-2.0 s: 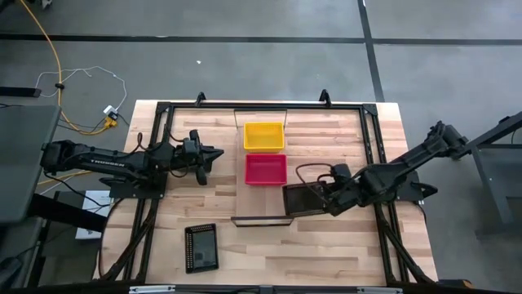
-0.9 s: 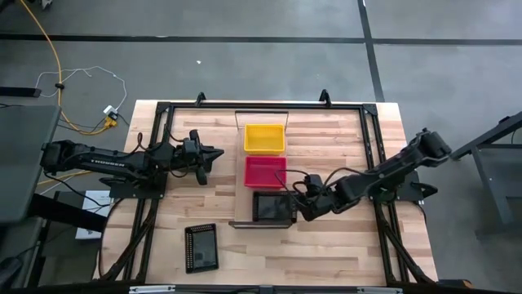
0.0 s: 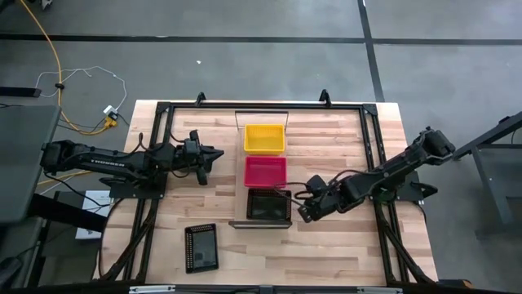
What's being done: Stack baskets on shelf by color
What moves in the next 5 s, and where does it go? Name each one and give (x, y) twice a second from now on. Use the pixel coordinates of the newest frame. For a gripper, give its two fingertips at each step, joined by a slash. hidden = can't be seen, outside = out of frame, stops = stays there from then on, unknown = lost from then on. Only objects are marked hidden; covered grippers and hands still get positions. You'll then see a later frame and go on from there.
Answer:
robot's left gripper: (224, 152)/(224, 152) (223, 150)/(223, 150) (223, 150)/(223, 150) (223, 150)/(223, 150) (215, 139)/(216, 142) (210, 143)/(213, 148) (211, 146)/(214, 151) (194, 141)/(199, 143) (193, 140)/(198, 142) (189, 137)/(197, 140) (166, 138)/(177, 142)
robot's right gripper: (305, 202)/(310, 198) (295, 205)/(295, 205) (290, 203)/(290, 202) (305, 191)/(305, 191) (323, 171)/(323, 171) (305, 164)/(305, 164) (299, 155)/(299, 155) (300, 148)/(300, 148) stops

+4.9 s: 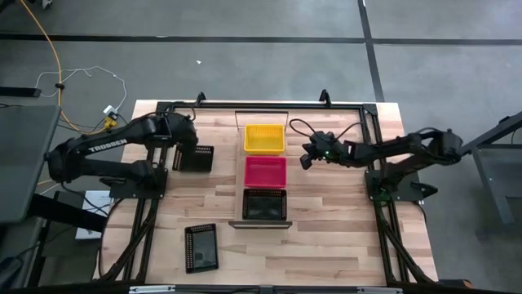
black plastic basket: (193, 158) (193, 158) (193, 158) (194, 159) (196, 159) (198, 153) (204, 135) (218, 149) (247, 178) (258, 193) (258, 197)
robot's left gripper: (172, 134)/(183, 138) (172, 151)/(183, 155) (172, 150)/(183, 153) (175, 150)/(185, 154) (177, 154)/(186, 157) (181, 149)/(182, 149) (183, 118)/(183, 118) (203, 135)/(203, 135) (238, 173)/(238, 173) (239, 188)/(239, 188) (240, 190)/(240, 190)

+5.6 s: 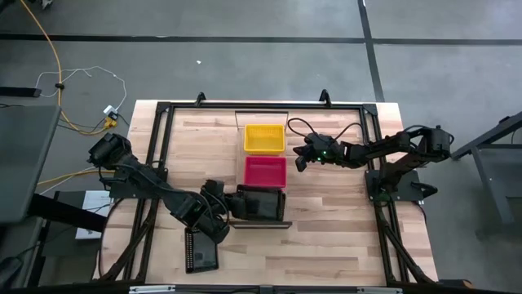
black plastic basket: (259, 203) (257, 207) (256, 210) stops
robot's left gripper: (239, 193)/(241, 194) (239, 192)/(243, 193) (233, 181)/(237, 185) (239, 200)/(239, 200) (240, 195)/(240, 195) (225, 199)/(225, 199) (232, 208)/(232, 208) (234, 214)/(234, 214) (230, 204)/(230, 204) (231, 205)/(231, 205) (234, 206)/(234, 206)
robot's right gripper: (293, 150)/(293, 150) (293, 149)/(293, 149) (293, 149)/(293, 149) (293, 149)/(293, 149) (293, 149)/(293, 149) (293, 148)/(293, 148) (293, 148)/(293, 148) (290, 161)/(290, 161) (294, 201)/(294, 201) (287, 212)/(287, 212) (281, 211)/(281, 211)

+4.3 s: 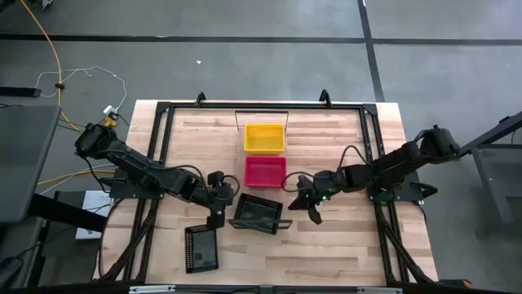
black plastic basket: (259, 213) (259, 213) (259, 212) (263, 207) (267, 204) stops
black plastic basket: (258, 214) (258, 214) (258, 212) (262, 207) (267, 204) stops
black plastic basket: (201, 248) (201, 248) (201, 248) (201, 248) (201, 248) (201, 248) (201, 248) (201, 248) (201, 248) (201, 248) (201, 216)
robot's left gripper: (231, 204)/(231, 204) (233, 205)/(233, 205) (237, 205)/(237, 205) (242, 202)/(242, 202) (243, 199)/(243, 199) (242, 196)/(242, 196) (217, 187)/(217, 187) (205, 200)/(206, 209) (201, 223)/(200, 237) (200, 221)/(199, 234) (194, 205)/(194, 206)
robot's right gripper: (289, 208)/(289, 208) (282, 214)/(282, 214) (280, 208)/(280, 208) (283, 201)/(283, 201) (287, 197)/(287, 197) (292, 196)/(292, 196) (295, 185)/(295, 185) stops

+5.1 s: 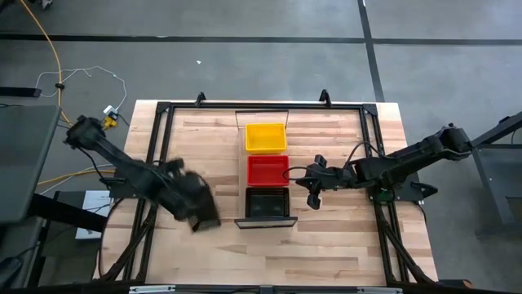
black plastic basket: (201, 207) (226, 203) (251, 198) (262, 198) (264, 202) stops
robot's left gripper: (193, 192)/(193, 192) (201, 152)/(201, 152) (239, 185)/(239, 185) (244, 197)/(244, 197) (245, 201)/(245, 201) (244, 202)/(247, 204) (241, 184)/(247, 190) (230, 150)/(231, 151) (223, 153)/(223, 153) (208, 164)/(208, 164) (204, 169)/(204, 169)
robot's right gripper: (296, 183)/(296, 183) (309, 172)/(309, 172) (314, 166)/(314, 166) (315, 167)/(315, 167) (314, 168)/(314, 168) (314, 168)/(314, 168) (313, 168)/(313, 168) (309, 167)/(309, 167) (309, 163)/(309, 163) stops

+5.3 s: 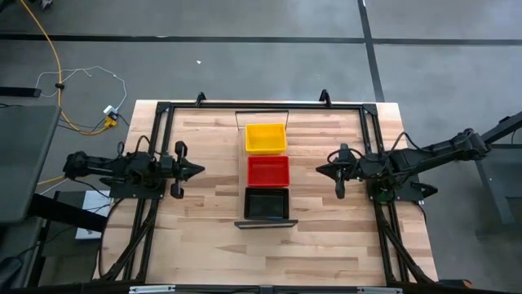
robot's right gripper: (316, 169)/(316, 169) (325, 161)/(325, 161) (326, 165)/(326, 165) stops

